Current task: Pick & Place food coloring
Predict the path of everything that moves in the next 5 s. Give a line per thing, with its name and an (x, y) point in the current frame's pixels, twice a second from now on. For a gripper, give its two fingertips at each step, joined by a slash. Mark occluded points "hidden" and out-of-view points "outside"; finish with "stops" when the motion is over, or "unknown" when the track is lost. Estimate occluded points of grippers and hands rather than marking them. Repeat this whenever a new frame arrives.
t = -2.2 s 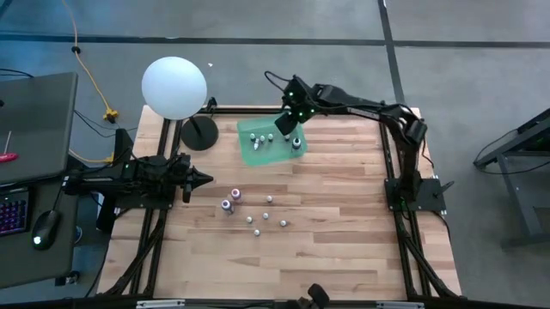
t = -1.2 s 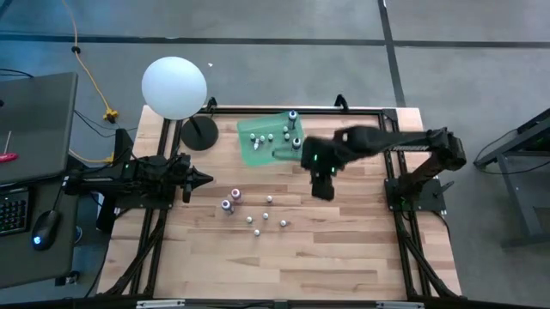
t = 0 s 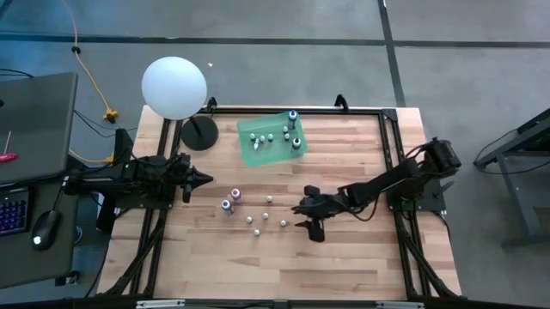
small white-capped food coloring bottle: (283, 223) (283, 223) (283, 223) (283, 223) (283, 223) (283, 223) (282, 221) (278, 204) (271, 146) (267, 111) hidden
right gripper: (295, 225)/(291, 209) (289, 225)/(287, 212) (286, 225)/(284, 213) (285, 226)/(283, 214) (282, 228)/(279, 215) (279, 229)/(276, 217) (278, 226)/(278, 220) (275, 208)/(275, 202) (268, 150)/(270, 144) (261, 119)/(264, 113) (257, 131)/(260, 126)

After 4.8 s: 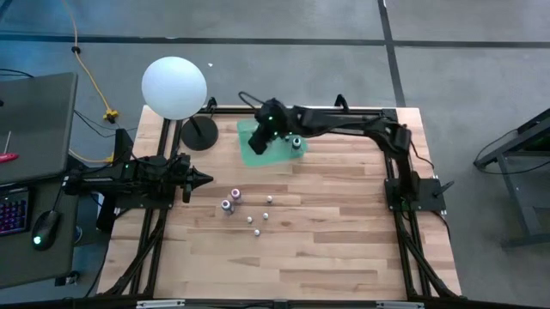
right gripper: (257, 125)/(260, 120) (256, 139)/(260, 135) (254, 151)/(257, 146) (252, 156)/(256, 151) (251, 157)/(256, 150) (249, 157)/(255, 145) (245, 151)/(252, 140) (244, 170)/(246, 159) (241, 190)/(240, 179) (236, 200)/(235, 187) (235, 200)/(234, 188)

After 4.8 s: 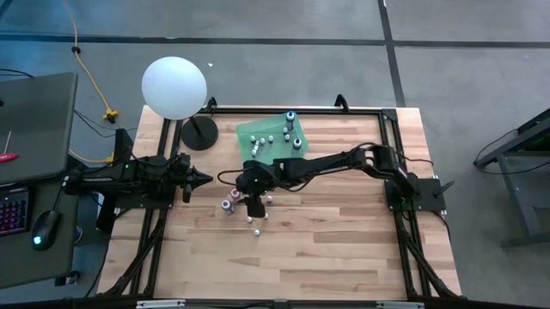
large pink food coloring bottle: (236, 196) (235, 195) (235, 195) (235, 195) (235, 195) (235, 195) (236, 192) (242, 178) (252, 142) hidden hidden
right gripper: (235, 202)/(235, 189) (235, 198)/(234, 187) (232, 199)/(232, 187) (232, 199)/(232, 187) (232, 200)/(232, 189) (231, 199)/(232, 190) (233, 196)/(233, 187) (238, 182)/(239, 173) (247, 146)/(252, 137) (256, 128)/(261, 120) (262, 125)/(268, 118)

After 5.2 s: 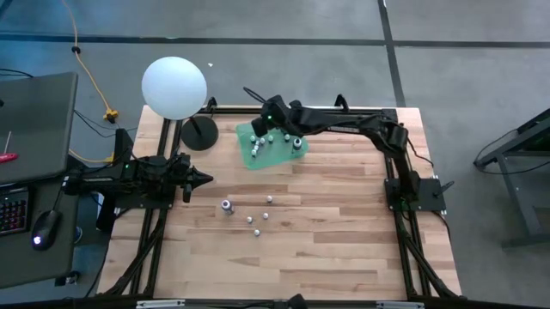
right gripper: (265, 124)/(271, 117) (266, 124)/(272, 118) (269, 128)/(275, 121) (271, 129)/(278, 122) (271, 130)/(279, 121) (270, 130)/(280, 120) (270, 128)/(280, 117) (269, 125)/(279, 115) (269, 123)/(279, 112) (269, 144)/(276, 133) (268, 172)/(272, 159)

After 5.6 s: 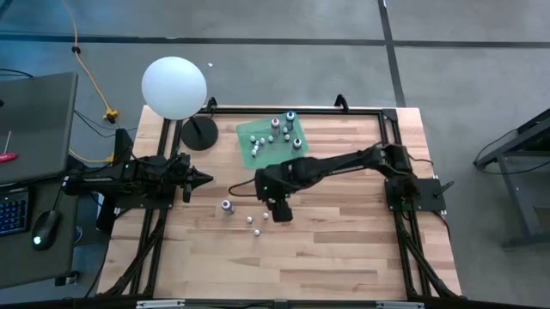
right gripper: (268, 204)/(268, 191) (268, 205)/(268, 192) (267, 205)/(267, 193) (267, 205)/(267, 193) (267, 204)/(267, 194) (268, 202)/(268, 195) (268, 199)/(268, 193) (269, 177)/(270, 172) (272, 143)/(275, 139) (274, 134)/(277, 130) (274, 139)/(277, 135)

